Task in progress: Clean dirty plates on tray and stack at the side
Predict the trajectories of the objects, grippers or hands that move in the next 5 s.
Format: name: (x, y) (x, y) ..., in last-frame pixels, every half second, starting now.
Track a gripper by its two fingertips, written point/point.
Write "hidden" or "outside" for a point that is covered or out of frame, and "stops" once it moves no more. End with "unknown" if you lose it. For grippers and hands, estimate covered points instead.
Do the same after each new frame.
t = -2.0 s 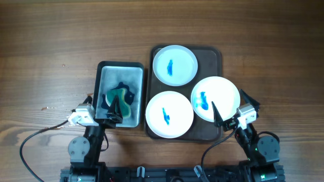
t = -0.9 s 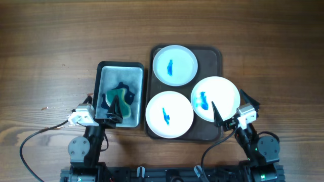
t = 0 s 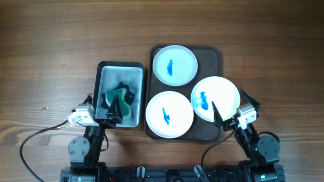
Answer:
robot's left gripper: (91, 97)/(116, 96) (95, 93)/(119, 96) (89, 87)/(114, 82) (94, 79)/(119, 69) (102, 101)/(117, 93) (118, 101)/(119, 101) (109, 96)/(120, 92) (116, 96)/(117, 96) (112, 100)/(123, 96) (122, 107)/(122, 107) (110, 102)/(121, 98)
robot's right gripper: (213, 102)/(239, 90) (217, 98)/(243, 87) (217, 79)/(245, 65) (203, 66)/(226, 59) (184, 97)/(206, 90) (184, 101)/(205, 97) (184, 101)/(204, 98) (184, 101)/(204, 97) (184, 101)/(204, 98) (184, 101)/(204, 98) (188, 110)/(203, 108)

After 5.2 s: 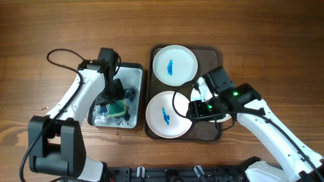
green and yellow sponge: (116, 105) (117, 102) (119, 98) (121, 95) (152, 97) (176, 102) (171, 108) (168, 105) (176, 101) (182, 107) (174, 110)
white plate: (169, 114) (170, 113) (171, 111) (172, 109) (173, 108) (173, 108) (172, 109) (173, 105) (175, 101) (174, 104) (172, 107)
white plate: (215, 99) (217, 98) (219, 97) (221, 96) (222, 95) (223, 95) (223, 95) (224, 93) stops
pale blue plate: (175, 65) (175, 65) (175, 65) (175, 65) (176, 64) (176, 64) (176, 64) (179, 62) (183, 59) stops
robot's left gripper: (108, 102)/(118, 99) (113, 104)/(113, 104) (110, 95)/(110, 95) (117, 93)/(117, 93) (153, 94)/(153, 94) (180, 102)/(180, 102) (173, 111)/(173, 111) (157, 109)/(157, 109) (179, 99)/(179, 99) (188, 111)/(188, 111) (162, 114)/(162, 114)
robot's right gripper: (187, 116)/(201, 114) (186, 122)/(199, 121) (186, 120)/(193, 120) (194, 106)/(194, 106) (195, 105)/(195, 105) (195, 106)/(196, 106) (194, 107)/(194, 107) (192, 107)/(193, 107) (198, 104)/(198, 104) (197, 105)/(198, 105) (195, 107)/(195, 107)

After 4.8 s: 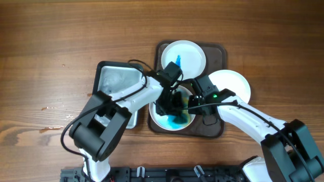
green and yellow sponge: (180, 111) (167, 110) (175, 113) (176, 113) (177, 113) (179, 107) (181, 101) (175, 100) (164, 101) (149, 102) (121, 100)
robot's left gripper: (178, 115)/(178, 115) (153, 105)/(153, 105) (169, 103)/(170, 103) (164, 103)/(176, 102) (176, 112)/(181, 113) (164, 109)/(164, 109) (173, 96)/(173, 96) (187, 108)/(187, 108) (163, 108)/(163, 108) (157, 96)/(157, 96) (122, 94)/(122, 94)

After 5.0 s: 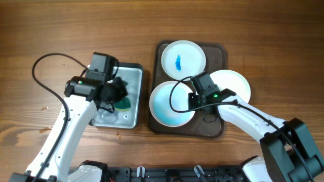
green and yellow sponge: (121, 100) (118, 113) (110, 111) stops
white plate: (172, 104) (169, 104) (150, 80) (128, 82) (120, 77) (117, 74) (116, 74) (116, 73) (114, 72) (112, 68) (112, 68)
robot's left gripper: (122, 94)/(122, 94) (112, 108)/(122, 104) (89, 99)/(106, 87) (81, 106)/(104, 91) (75, 107)/(99, 92) (73, 109)/(98, 93) (56, 121)/(75, 97) stops
robot's right gripper: (194, 101)/(194, 101) (195, 100)/(195, 100) (175, 75)/(175, 75) (149, 74)/(150, 74) (140, 71)/(140, 71) (132, 71)/(132, 71) (132, 70)/(132, 70) (127, 64)/(127, 64) (122, 65)/(123, 65) (121, 62)/(121, 62) (121, 62)/(121, 62)

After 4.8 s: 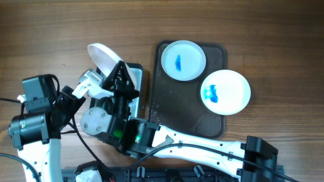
white plate: (112, 68) (112, 68) (139, 64) (144, 56) (229, 48) (276, 67) (260, 83) (251, 84) stops
white plate: (226, 92) (226, 92) (226, 92) (226, 92) (226, 92) (226, 92) (225, 93) (223, 93) (222, 94) (219, 91) (211, 93)
robot's right gripper: (121, 62)/(121, 62) (121, 62)/(121, 62) (148, 56)/(148, 56) (151, 65)/(151, 65) (274, 42)/(274, 42) (302, 87)/(302, 87) (275, 99)/(275, 99) (259, 85)/(270, 94) (242, 90)/(250, 95) (245, 98)/(245, 98) (217, 102)/(217, 102)

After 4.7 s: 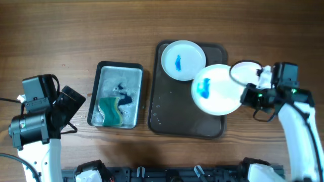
green and yellow sponge: (111, 111) (111, 111) (111, 112) (111, 112) (115, 110) (117, 109) (117, 107) (117, 107) (117, 107) (117, 108) (117, 102)
white plate: (217, 89) (207, 96) (197, 102) (187, 108) stops
robot's left gripper: (57, 121)/(76, 98) (56, 122)/(75, 98) (91, 107)/(110, 93) (105, 111)/(113, 106) (113, 114)/(113, 114) (105, 101)/(119, 94) (111, 99)/(111, 99) (111, 102)/(121, 97) (122, 108)/(122, 108) (110, 103)/(121, 99) (113, 104)/(115, 103)
robot's right gripper: (241, 97)/(241, 97) (208, 113)/(208, 113) (207, 97)/(215, 98) (210, 95)/(219, 96) stops

